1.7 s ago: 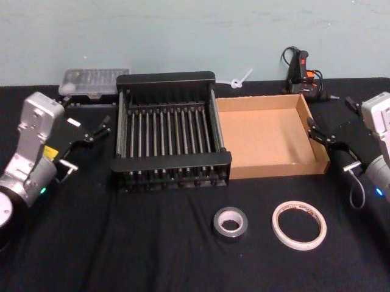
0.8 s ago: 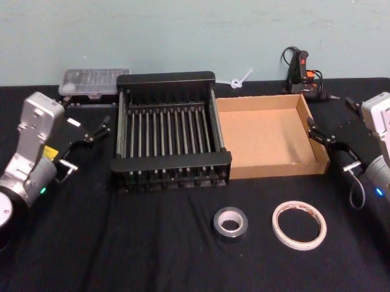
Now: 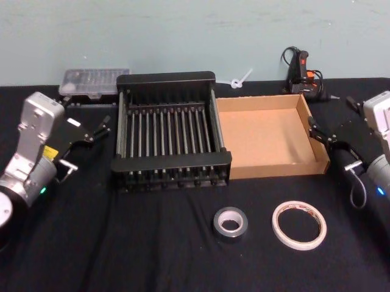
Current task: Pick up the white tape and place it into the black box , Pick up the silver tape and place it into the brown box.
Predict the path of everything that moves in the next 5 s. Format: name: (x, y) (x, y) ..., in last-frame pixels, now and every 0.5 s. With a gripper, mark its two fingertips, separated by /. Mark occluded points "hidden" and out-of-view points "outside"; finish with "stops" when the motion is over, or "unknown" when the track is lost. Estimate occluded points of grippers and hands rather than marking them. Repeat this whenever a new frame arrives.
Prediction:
robot's right gripper: (311, 117)/(346, 99) (316, 120)/(353, 103) (325, 144)/(361, 124) (321, 181)/(354, 159) (310, 200)/(341, 178) (304, 207)/(334, 186) (300, 208)/(329, 189) (298, 210)/(327, 191) (297, 212)/(325, 194) stops

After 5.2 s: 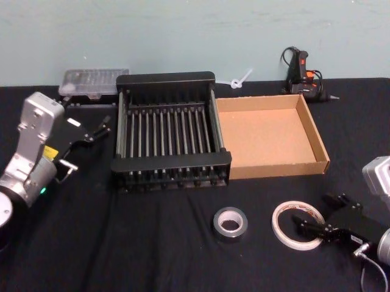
white tape roll: (299, 226) (299, 226) (299, 226) (300, 225) (300, 225) (300, 221) (300, 215) (299, 205) (295, 178) (278, 149) (249, 131)
robot's right gripper: (296, 215)/(324, 196) (296, 215)/(324, 196) (296, 215)/(324, 196) (301, 211)/(319, 199) (309, 207)/(314, 204) (311, 207)/(314, 205) (311, 203)/(314, 201) (312, 189)/(316, 187) (310, 161)/(313, 159) (293, 132)/(296, 130) (262, 112)/(265, 110)

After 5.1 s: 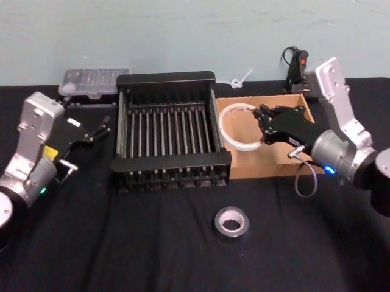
white tape roll: (243, 127) (215, 122) (198, 119) (195, 117) (196, 117) (191, 148) (192, 150) stops
robot's right gripper: (256, 110)/(260, 108) (226, 105)/(230, 103) (209, 102)/(212, 99) (207, 100)/(210, 98) (208, 100)/(211, 98) (201, 104)/(215, 94) (195, 109)/(221, 90) (195, 109)/(223, 88) (218, 117)/(246, 93) (243, 147)/(270, 121) (240, 195)/(264, 169)

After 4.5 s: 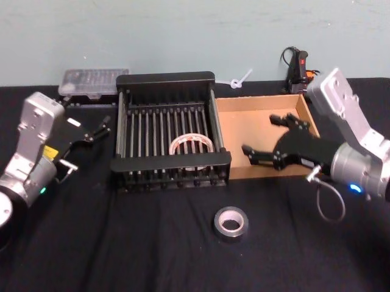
silver tape roll: (232, 224) (232, 224) (232, 224) (232, 224) (232, 224) (232, 224) (232, 224) (232, 223) (235, 220) (237, 219) (249, 189)
robot's right gripper: (243, 147)/(270, 121) (240, 195)/(264, 169) (235, 210)/(258, 184) (230, 218)/(252, 192) (228, 221)/(250, 194) (226, 219)/(248, 193) (227, 219)/(248, 193) (230, 214)/(244, 197) (237, 208)/(241, 204) (237, 207)/(241, 202) (250, 177)/(255, 173)

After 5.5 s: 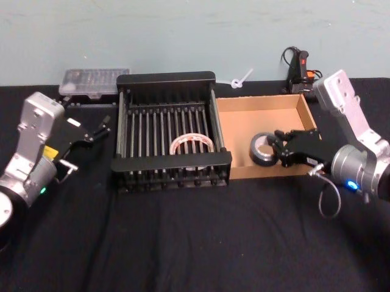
silver tape roll: (265, 149) (271, 135) (272, 136) (270, 141) (271, 147) stops
robot's right gripper: (269, 138)/(274, 135) (276, 124)/(281, 122) (278, 124)/(283, 122) (274, 125)/(284, 120) (267, 128)/(291, 117) (264, 130)/(294, 116) (277, 111)/(310, 95) (292, 111)/(329, 95) (293, 115)/(330, 99) stops

